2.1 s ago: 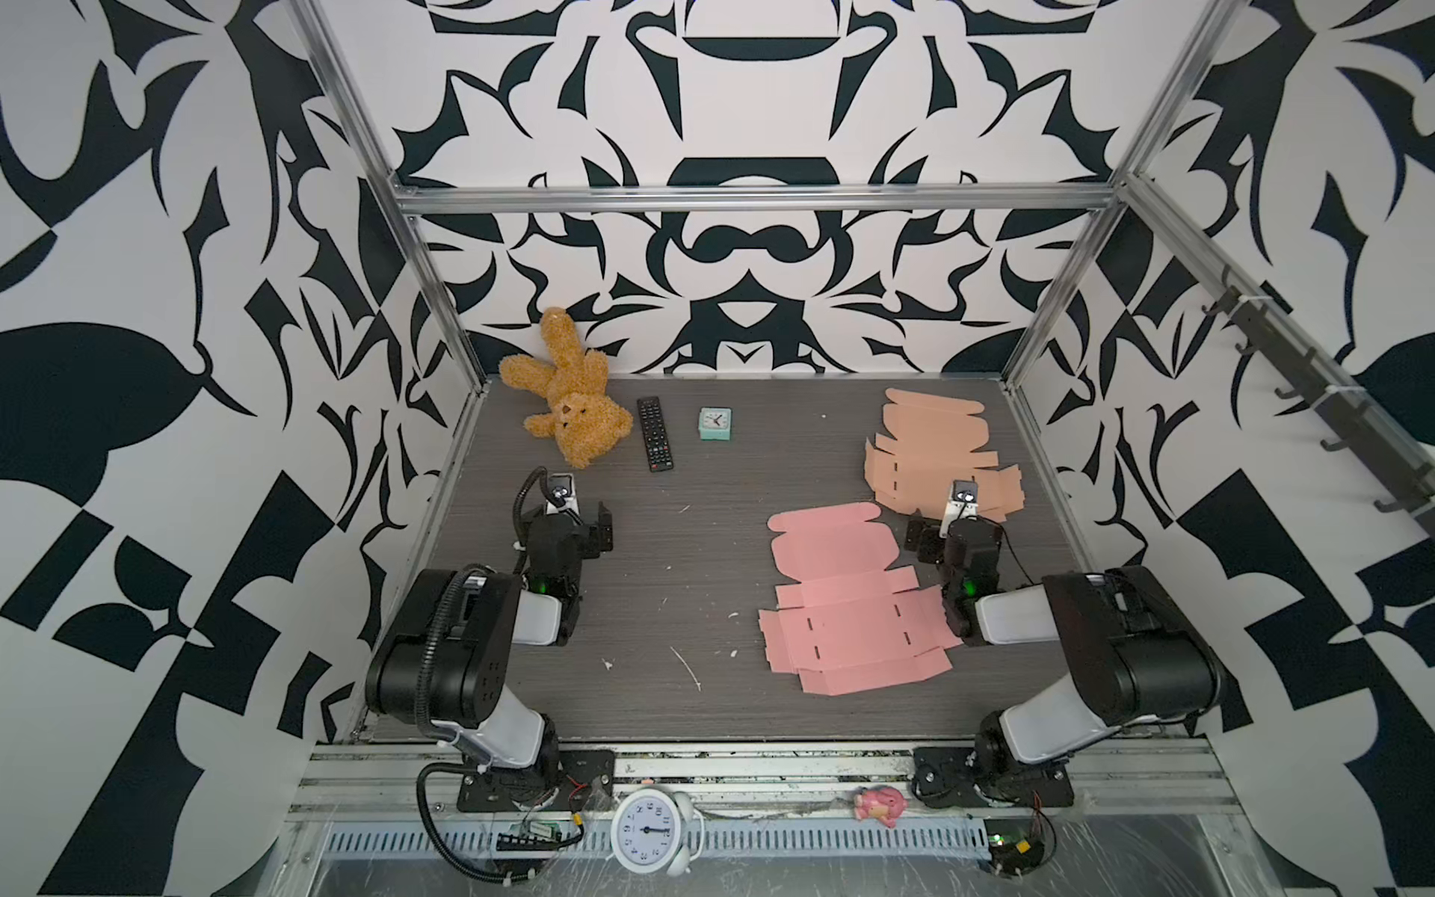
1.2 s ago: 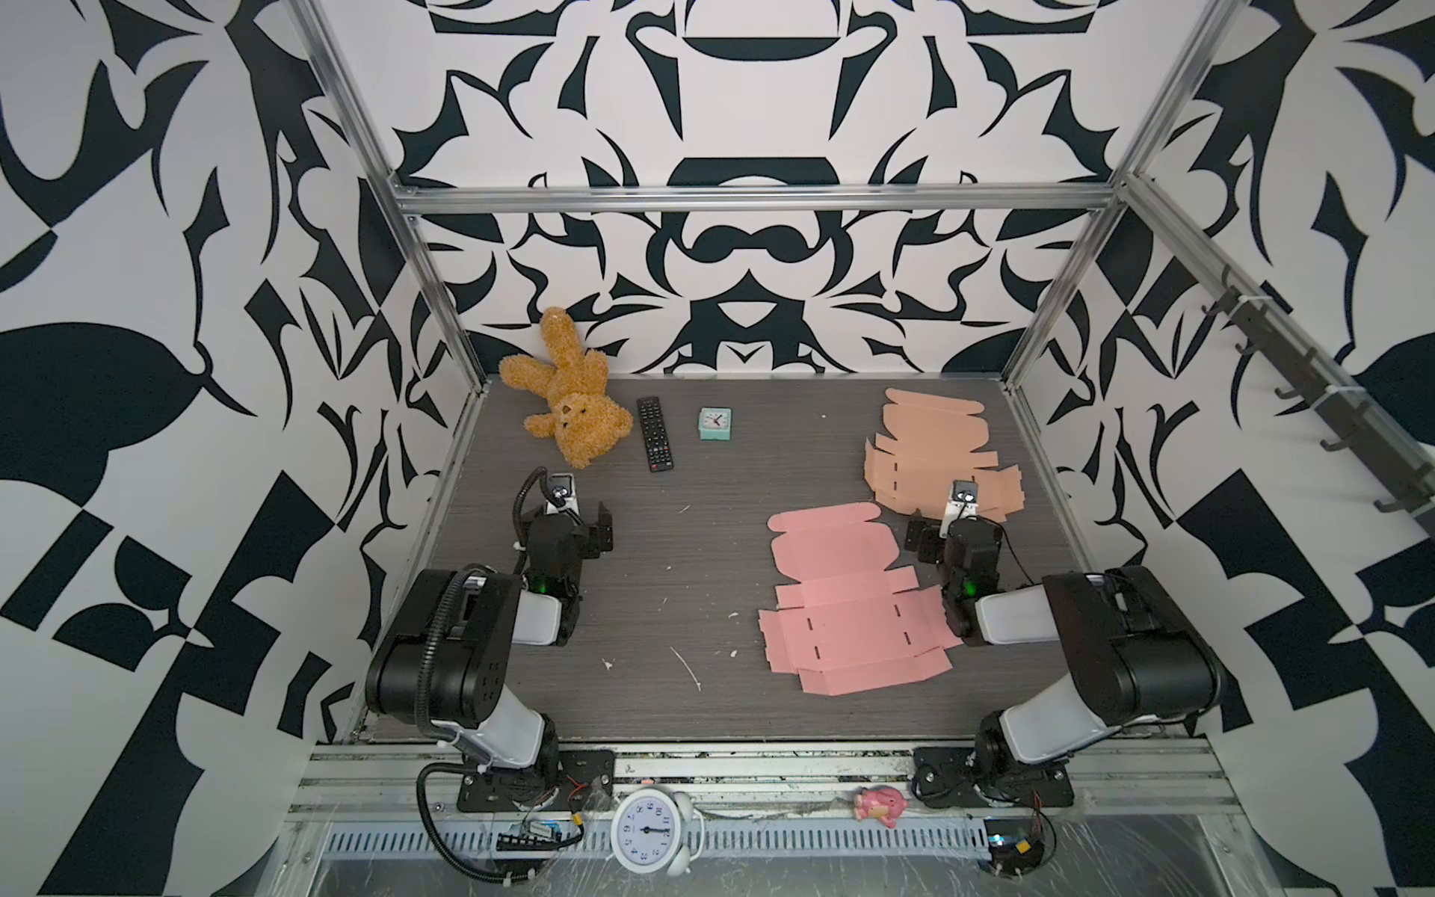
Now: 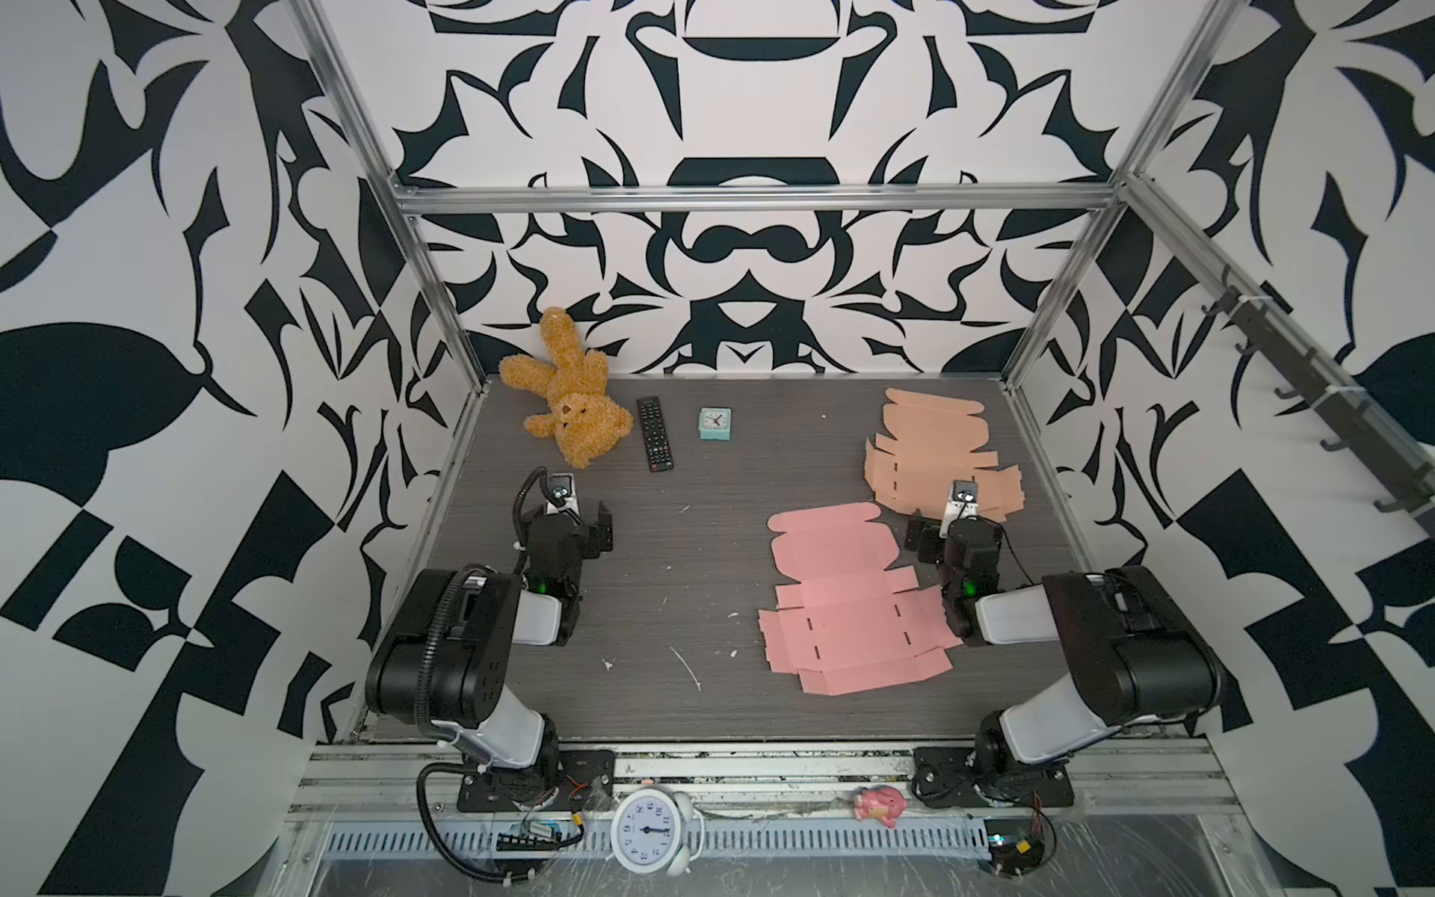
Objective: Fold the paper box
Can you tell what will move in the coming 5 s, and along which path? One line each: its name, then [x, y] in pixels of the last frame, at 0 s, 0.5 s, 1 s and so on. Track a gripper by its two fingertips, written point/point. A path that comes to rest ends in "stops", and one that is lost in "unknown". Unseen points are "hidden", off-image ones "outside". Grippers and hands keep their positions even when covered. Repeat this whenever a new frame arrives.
robot's left gripper: [540, 507]/[597, 505] [540, 507]/[597, 505] [540, 507]/[597, 505] [540, 507]/[597, 505] [536, 496]/[595, 493] [592, 481]/[646, 479] [707, 542]/[751, 536] [740, 562]/[780, 548] [764, 561]/[786, 548] [774, 554]/[787, 544] [779, 550]/[787, 541]
robot's right gripper: [919, 512]/[976, 519] [919, 512]/[976, 519] [919, 512]/[976, 519] [917, 512]/[975, 518] [926, 499]/[986, 507] [927, 507]/[985, 524] [868, 569]/[921, 578] [849, 583]/[898, 588] stops

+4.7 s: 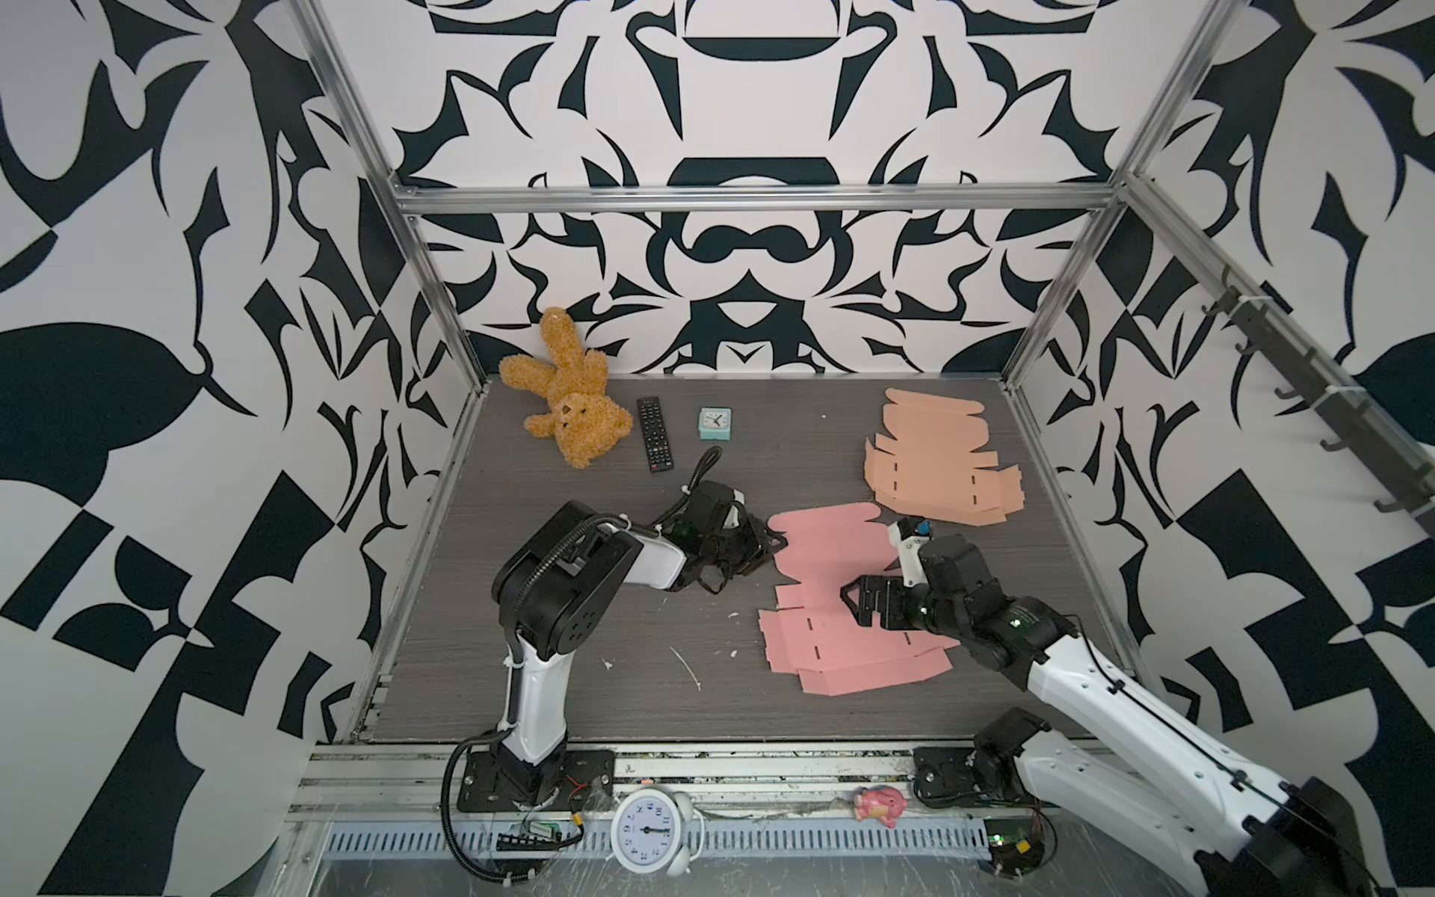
pink paper box blank: [850, 603] [850, 603] [850, 603] [827, 597] [805, 591] [783, 585] [784, 588] [785, 590] [785, 590] [782, 590] [762, 592]
robot's left gripper: [777, 551]/[787, 542] [780, 552]/[786, 546] [782, 551]/[784, 549] [770, 556]/[771, 554] [731, 551]/[732, 550] [708, 555]/[709, 553] [702, 565]/[711, 556] [694, 562]/[716, 551] [707, 557]/[729, 550] [707, 552]/[731, 546] [695, 529]/[719, 520]
robot's right gripper: [843, 592]/[893, 594] [846, 591]/[896, 593] [845, 588]/[896, 590] [847, 585]/[898, 587] [843, 585]/[893, 587] [838, 585]/[886, 588] [841, 607]/[890, 614] [847, 633]/[895, 648] [843, 625]/[883, 643] [833, 613]/[873, 630] [823, 586]/[863, 601]

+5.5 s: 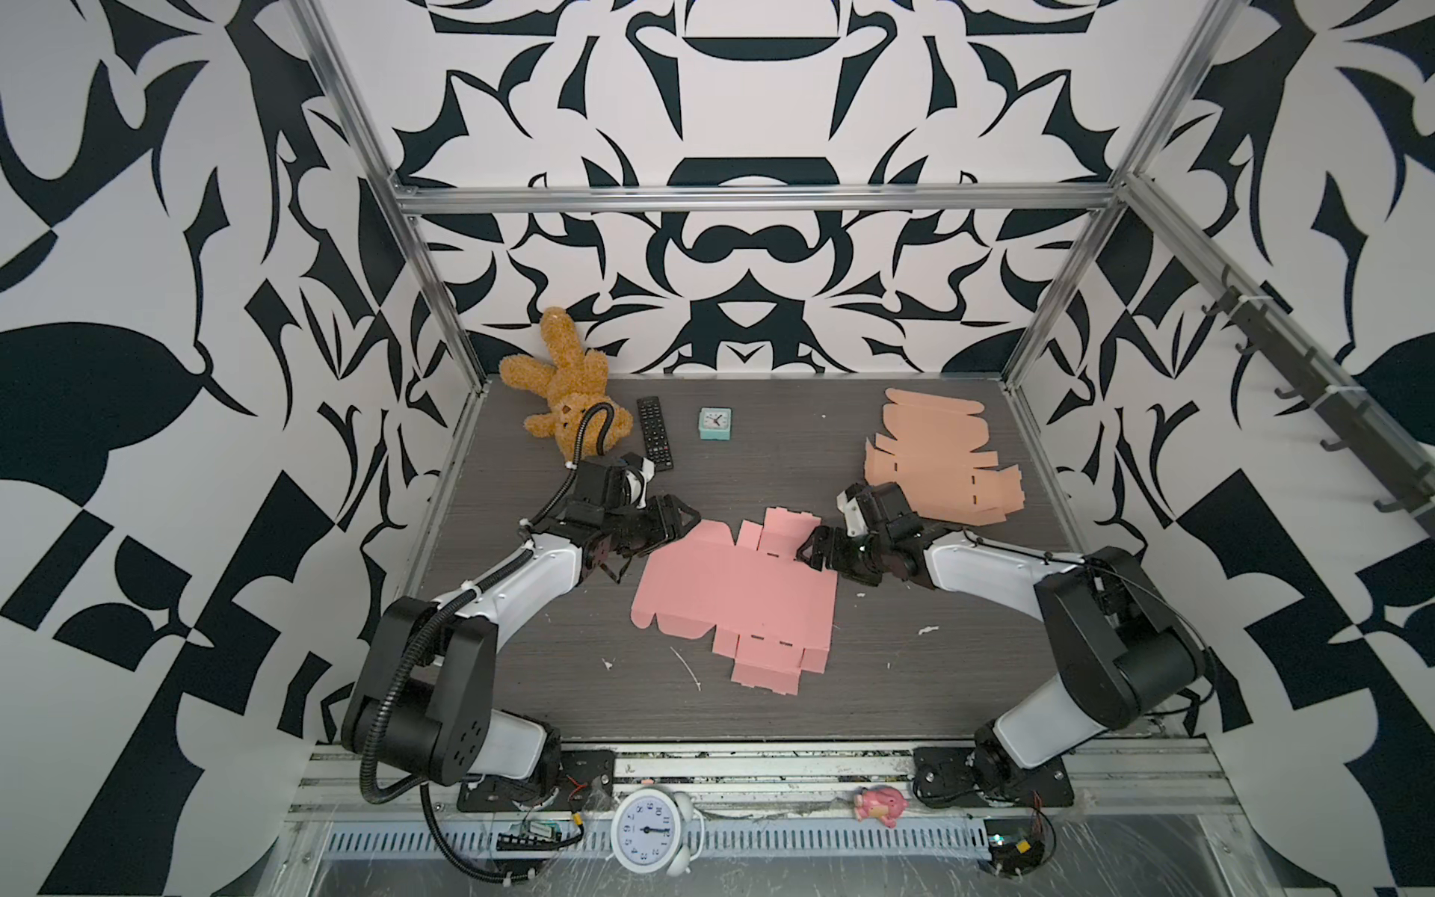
robot's left gripper: [675, 529]/[699, 518] [663, 544]/[687, 533] [668, 554]/[692, 545] [674, 565]/[693, 559] [687, 577]/[702, 574] [692, 587]/[707, 584] [688, 595]/[703, 593] stops
robot's right gripper: [798, 555]/[834, 567] [792, 553]/[831, 565] [811, 568]/[855, 581] [806, 580]/[844, 596] [801, 591]/[835, 605] [796, 587]/[822, 599] [800, 592]/[816, 600] [801, 595]/[812, 600] [805, 600]/[813, 605] [811, 603]/[812, 604] [819, 581]/[819, 581]

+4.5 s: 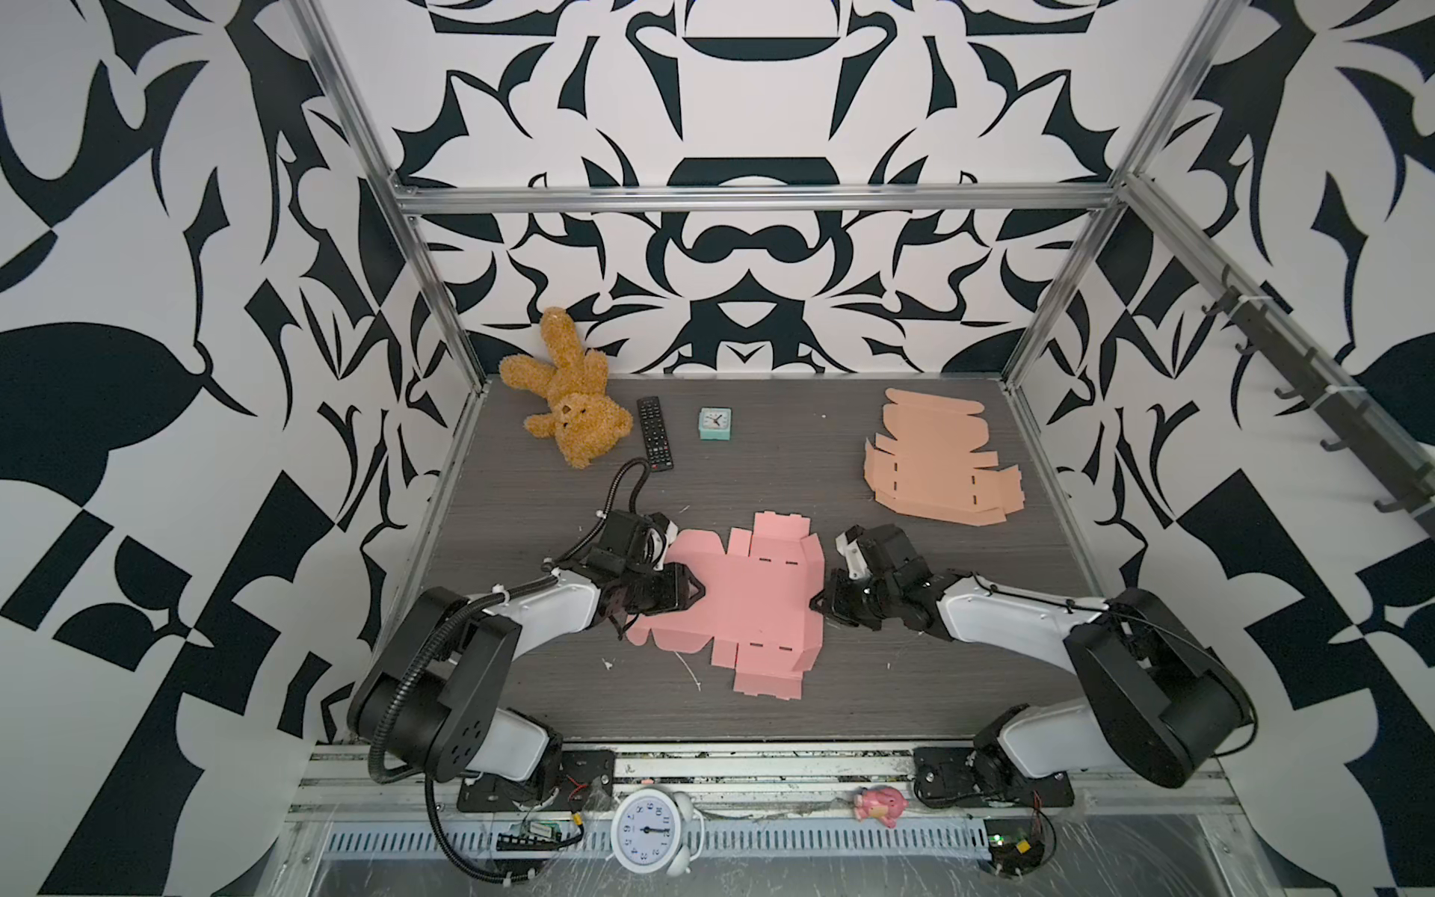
pink paper box blank: [735, 601] [746, 600] [753, 606] [752, 607] [750, 609] [750, 609] [755, 608] stops
robot's left gripper: [684, 594]/[704, 591] [680, 595]/[700, 592] [681, 583]/[701, 582] [684, 581]/[703, 579] [686, 604]/[704, 600] [689, 602]/[706, 599] [693, 585]/[709, 583] [752, 539]/[754, 539] [789, 514]/[790, 514] [799, 516]/[800, 516] [795, 524]/[797, 524]

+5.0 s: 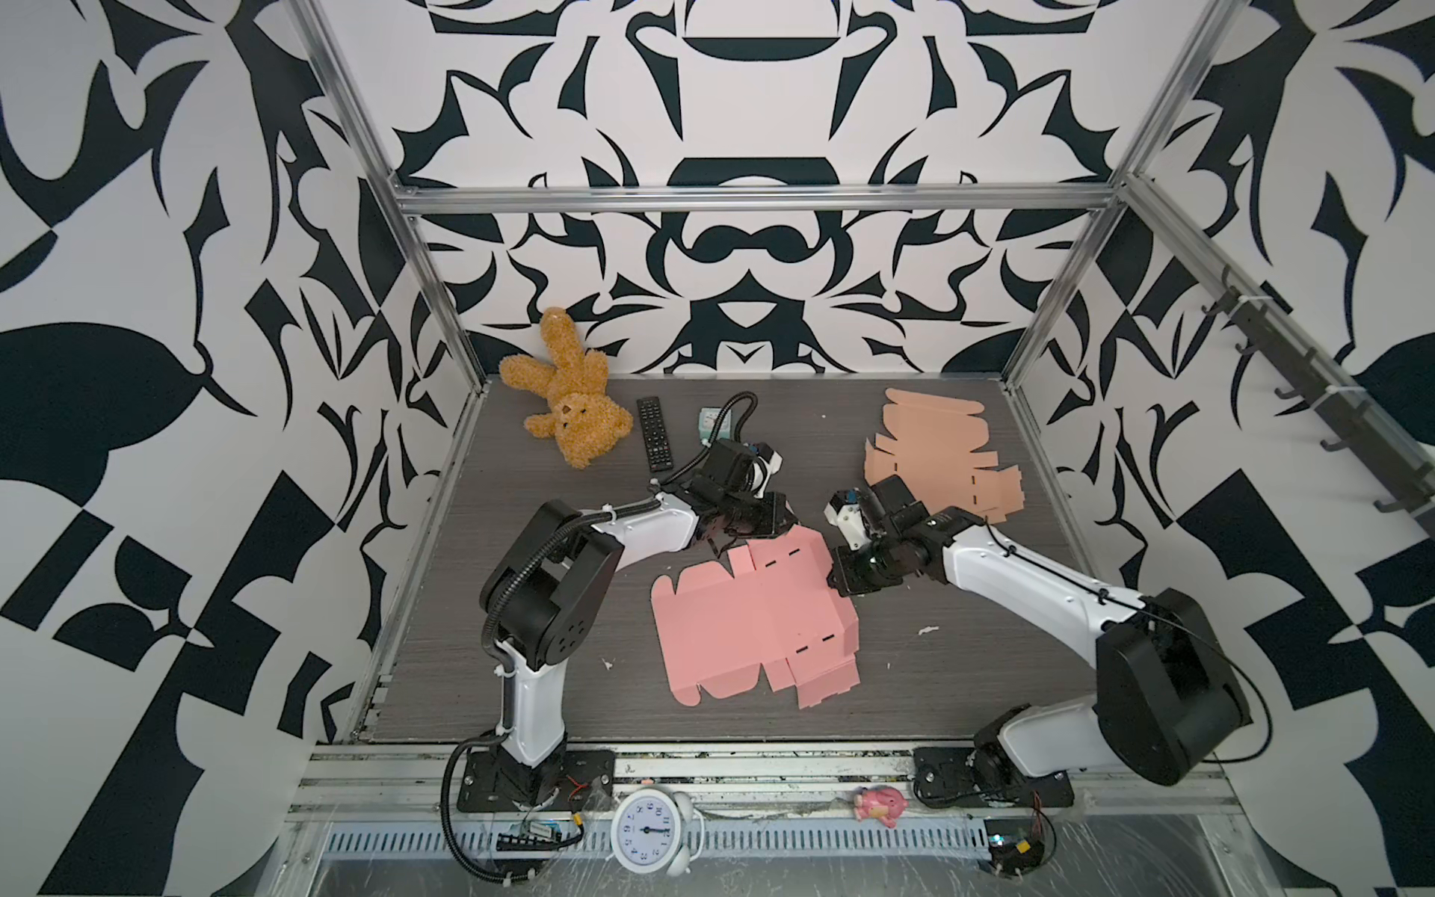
pink paper box blank: [760, 617] [760, 613] [762, 614] [764, 617] [766, 617] [770, 619] [770, 618] [776, 613] [794, 607] stops
robot's left gripper: [796, 523]/[797, 523] [797, 540]/[798, 540] [762, 539]/[774, 537] [731, 541]/[754, 537] [740, 550]/[760, 548] [743, 559]/[761, 558] [751, 577]/[769, 577] [752, 581]/[769, 580] [715, 530]/[728, 526] [705, 508]/[715, 503] [725, 517]/[736, 512]
robot's right gripper: [829, 582]/[830, 582] [827, 579]/[828, 579] [830, 584]/[831, 584] [832, 585]/[833, 585] [833, 583]/[833, 583] [837, 584]/[838, 584] [836, 580]/[837, 580] [838, 574]/[838, 574] [848, 557]/[848, 556] [833, 544]/[833, 544] [818, 538]/[818, 538]

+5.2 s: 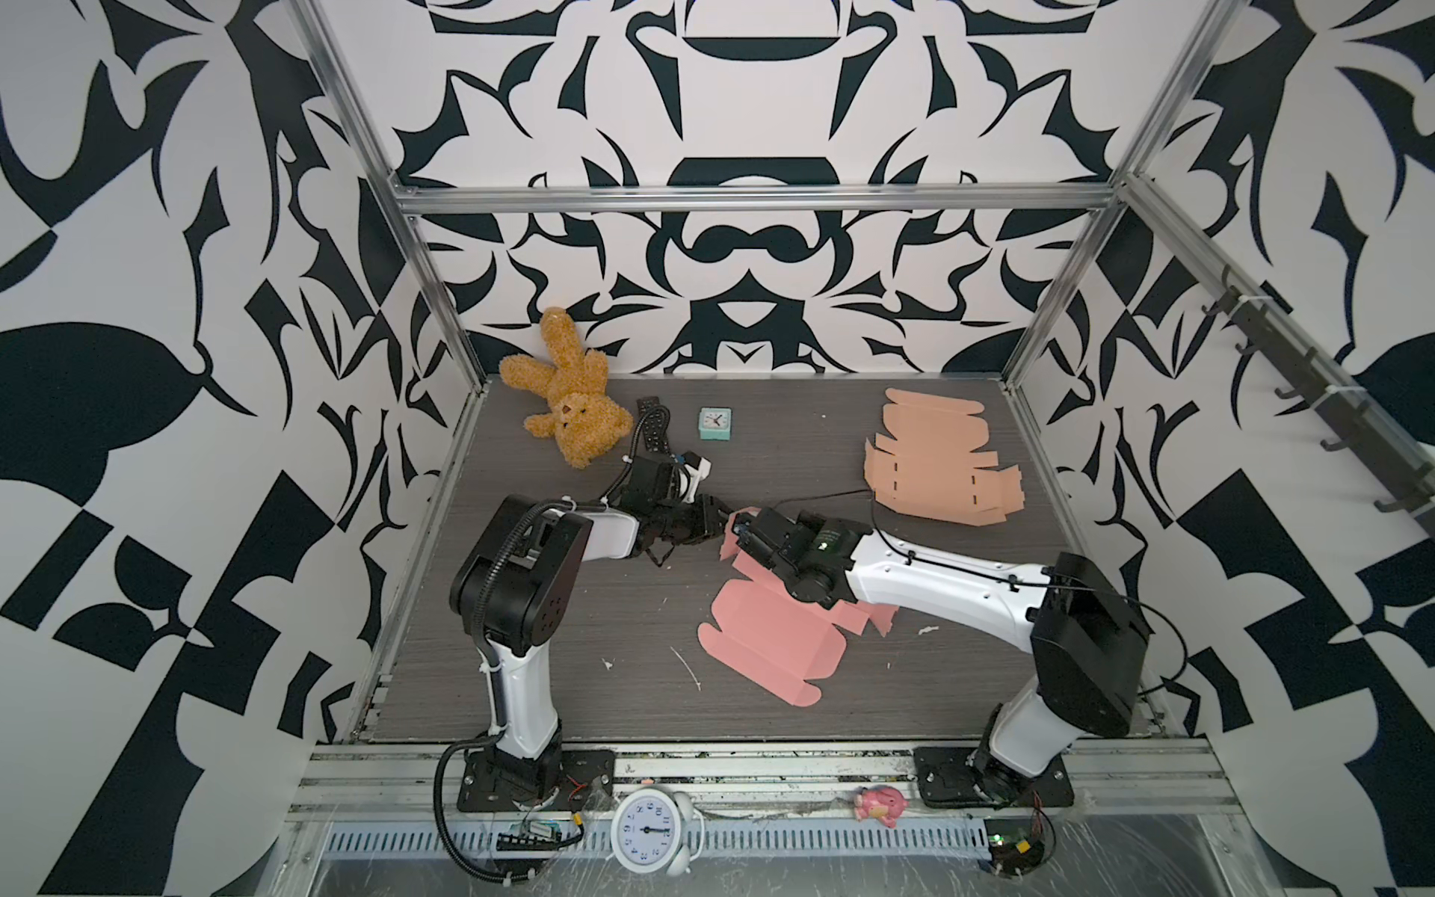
robot's left gripper: [730, 523]/[741, 520] [733, 531]/[745, 527] [729, 556]/[742, 553] [734, 555]/[748, 555] [737, 547]/[753, 551] [734, 551]/[751, 555] [735, 544]/[753, 551] [738, 541]/[755, 549] stops

